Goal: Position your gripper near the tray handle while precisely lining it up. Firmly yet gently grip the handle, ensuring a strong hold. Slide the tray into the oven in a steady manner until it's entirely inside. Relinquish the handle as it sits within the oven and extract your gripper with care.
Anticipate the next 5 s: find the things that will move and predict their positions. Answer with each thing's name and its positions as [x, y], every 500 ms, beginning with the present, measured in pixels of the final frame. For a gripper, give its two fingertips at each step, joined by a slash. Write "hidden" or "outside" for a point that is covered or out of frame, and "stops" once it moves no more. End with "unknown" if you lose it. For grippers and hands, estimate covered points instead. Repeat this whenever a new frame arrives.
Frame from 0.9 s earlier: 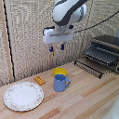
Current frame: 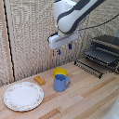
gripper: [70, 48]/[60, 53] [74, 47]/[66, 53] [79, 46]/[72, 54] [83, 48]/[77, 56] [87, 50]/[82, 58] [92, 50]/[87, 58] [95, 51]/[90, 58] [95, 52]/[90, 60] [95, 54]/[91, 61] [95, 56]/[94, 58] [94, 57]/[94, 57]

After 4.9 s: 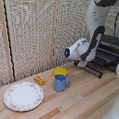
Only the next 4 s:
grey ridged baking tray: [104, 54] [106, 53] [107, 53] [109, 52] [111, 51] [112, 51] [113, 50] [114, 50] [115, 50]
gripper: [94, 56]/[94, 57] [96, 55]/[96, 56] [96, 55]/[96, 56] [98, 55]/[97, 56] [99, 55]/[99, 55] [100, 55]/[100, 55] [100, 55]/[100, 55] [104, 54]/[103, 54] [104, 54]/[104, 54]

